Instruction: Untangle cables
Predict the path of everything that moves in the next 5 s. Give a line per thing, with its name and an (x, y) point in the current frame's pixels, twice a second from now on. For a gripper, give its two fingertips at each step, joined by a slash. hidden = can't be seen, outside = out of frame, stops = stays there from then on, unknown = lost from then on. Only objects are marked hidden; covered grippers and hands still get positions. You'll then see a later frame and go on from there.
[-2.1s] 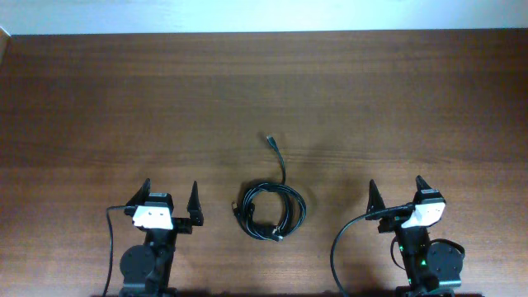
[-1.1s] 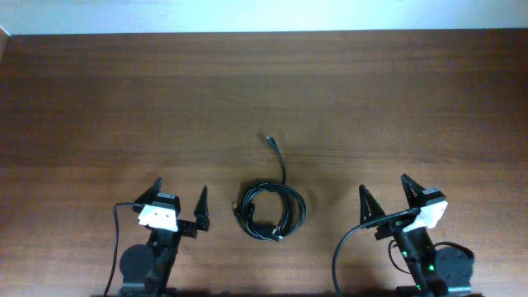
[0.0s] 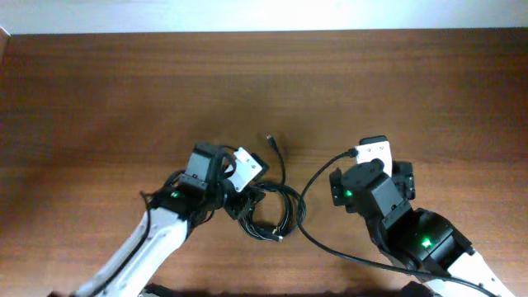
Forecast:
black cable with large silver plug: (271, 208) (271, 208) (269, 187) (267, 172) (262, 169) (257, 164) (253, 160) (258, 161) (263, 163) (266, 166) (266, 172)
thin black cable with small plug: (268, 212) (268, 212) (269, 191) (268, 177) (263, 173) (256, 168) (252, 164) (256, 166) (260, 168) (262, 173) (262, 184)
black cable with black plugs: (272, 205) (272, 205) (275, 186) (276, 174) (272, 171) (267, 165) (264, 160) (273, 162) (282, 164) (287, 170) (286, 184)
robot's left gripper: (251, 183)/(263, 196) (255, 177)/(262, 193) (264, 159)/(264, 159) (259, 164)/(259, 164) (246, 163)/(246, 163) (174, 143)/(174, 143) (165, 135)/(174, 137) (152, 142)/(175, 146) (152, 144)/(175, 148) (152, 144)/(175, 148) (214, 156)/(223, 162)
robot's right gripper: (340, 170)/(387, 164) (339, 174)/(385, 167) (335, 177)/(379, 169) (281, 192)/(307, 167) (341, 155)/(342, 155) (373, 153)/(373, 153) (285, 183)/(316, 157) (232, 166)/(264, 157) (234, 177)/(253, 169) (234, 174)/(238, 172) (274, 158)/(274, 158)

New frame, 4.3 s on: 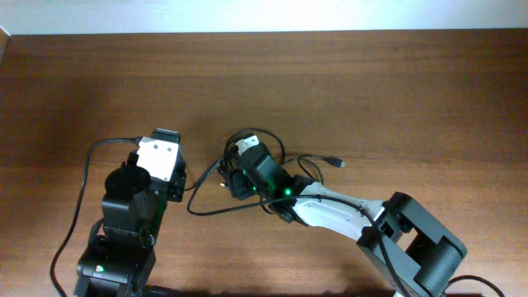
black cable with large silver plug: (266, 163) (266, 170) (266, 176) (264, 180) (257, 171) (256, 163) (276, 163) (277, 172) (279, 180) (274, 178) (246, 146)
thin black cable with small plug: (262, 169) (262, 179) (261, 190) (260, 197) (254, 189) (254, 183) (276, 183) (275, 190) (274, 197) (269, 197) (278, 179)
black cable with black plugs: (287, 165) (286, 178) (285, 192) (284, 200) (280, 190) (280, 183) (299, 188) (300, 196) (301, 205) (299, 205) (303, 191)
robot's left gripper: (152, 144)/(176, 148) (160, 146)/(170, 148) (256, 168)/(261, 183) (252, 144)/(267, 190) (248, 151)/(248, 152) (236, 150)/(236, 151) (203, 127)/(203, 127) (246, 140)/(255, 158) (231, 144)/(244, 163) (266, 148)/(269, 155) (179, 122)/(179, 122)
robot's right gripper: (225, 175)/(245, 166) (249, 168)/(249, 168) (261, 171)/(261, 171) (263, 178)/(263, 178) (300, 168)/(300, 168) (261, 172)/(283, 155) (311, 159)/(312, 159) (264, 176)/(264, 176) (293, 156)/(293, 156) (288, 158)/(288, 158) (332, 149)/(332, 149)

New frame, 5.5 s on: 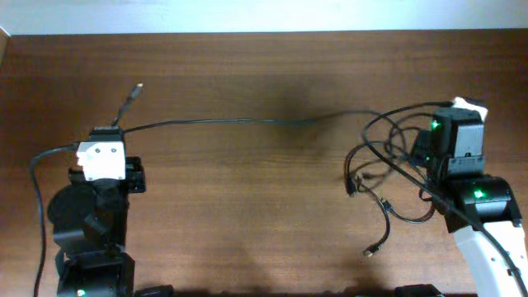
black cable with large silver plug: (268, 132) (239, 161) (229, 157) (227, 153) (217, 157) (208, 161) (208, 161) (202, 155) stops
thin black cable with small plug: (381, 169) (299, 194) (290, 202) (290, 190) (288, 186) (285, 183) (285, 183) (202, 153) (169, 155) (183, 181) (190, 185)
black cable with black plugs: (394, 188) (318, 206) (307, 210) (304, 202) (304, 191) (305, 180) (309, 181) (342, 161) (446, 158) (348, 163) (318, 170)
robot's left gripper: (112, 133)/(112, 133) (175, 136)/(200, 149) (262, 142)/(273, 168) (237, 120)/(237, 120) (214, 142)/(228, 155) (278, 173)/(278, 173) (283, 152)/(286, 164) (172, 134)/(172, 134) (144, 132)/(144, 132) (181, 135)/(204, 156) (269, 164)/(275, 183)
robot's right gripper: (441, 137)/(441, 137) (304, 170)/(304, 170) (288, 192)/(288, 192) (306, 184)/(306, 184) (334, 154)/(334, 154) (303, 164)/(303, 164) (313, 172)/(313, 172) (402, 134)/(403, 134) (491, 147)/(491, 147) (338, 149)/(338, 149) (327, 149)/(327, 149)

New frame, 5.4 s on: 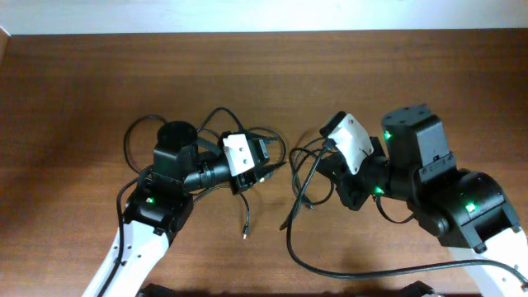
black cable with black plugs: (307, 177) (272, 162) (227, 153) (229, 155) (239, 155) (254, 153) (257, 156) (251, 153) (252, 149) (252, 161) (243, 158)
robot's left gripper: (277, 141)/(284, 163) (305, 159)/(305, 159) (212, 120)/(212, 120) (212, 123)/(212, 123) (232, 133)/(232, 133) (236, 139)/(236, 139) (241, 133)/(241, 133) (222, 117)/(222, 117) (234, 127)/(234, 127) (235, 129)/(235, 129) (220, 119)/(220, 119)
robot's right gripper: (317, 167)/(317, 166) (313, 172)/(322, 162) (300, 149)/(336, 126) (261, 178)/(278, 156) (261, 162)/(277, 145) (298, 152)/(298, 152) (296, 163)/(296, 163) (292, 162)/(294, 159) (287, 140)/(294, 136) (299, 141)/(307, 137) (261, 158)/(264, 156)

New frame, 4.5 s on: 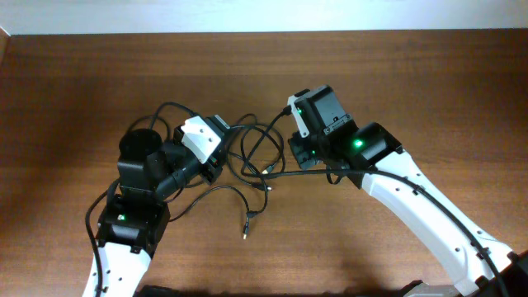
black cable with black plugs: (252, 161) (243, 158) (250, 157) (258, 166) (266, 175) (266, 175) (268, 172) (265, 175) (262, 180) (265, 178) (287, 160)
robot's left gripper: (235, 129)/(235, 129) (220, 119)/(220, 119) (251, 136)/(253, 139) (228, 119)/(257, 159) (132, 125)/(178, 127) (127, 133)/(172, 129) (132, 132)/(177, 129) (134, 132)/(178, 129) (135, 132)/(179, 129) (158, 136)/(193, 137) (259, 138)/(281, 163)
robot's right gripper: (299, 141)/(307, 137) (261, 158)/(264, 156) (259, 154)/(266, 148) (299, 137)/(310, 134) (267, 180)/(278, 166) (256, 189)/(264, 182) (264, 175)/(277, 167) (274, 181)/(284, 174) (275, 181)/(280, 177) (277, 172)/(277, 172) (292, 153)/(292, 152)

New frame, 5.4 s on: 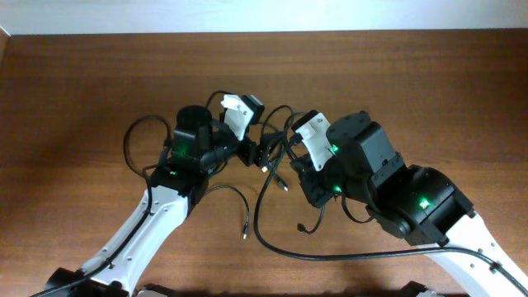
black cable with black plugs: (293, 163) (297, 162) (296, 161) (254, 141) (255, 149) (268, 138) (273, 139) (268, 157) (308, 147) (408, 122) (469, 107)
robot's left gripper: (264, 111)/(287, 134) (284, 126)/(299, 150) (297, 135)/(297, 135) (185, 109)/(185, 109) (236, 134)/(237, 134) (240, 141)/(240, 141) (222, 131)/(228, 136) (160, 156)/(191, 164) (166, 162)/(196, 171) (166, 165)/(197, 173) (167, 169)/(197, 178)
robot's right gripper: (294, 164)/(294, 164) (302, 148)/(302, 148) (301, 146)/(301, 146) (456, 127)/(456, 127) (280, 158)/(287, 152) (341, 128)/(354, 127) (401, 137)/(413, 138) (294, 137)/(312, 125) (293, 142)/(293, 141) outside outside

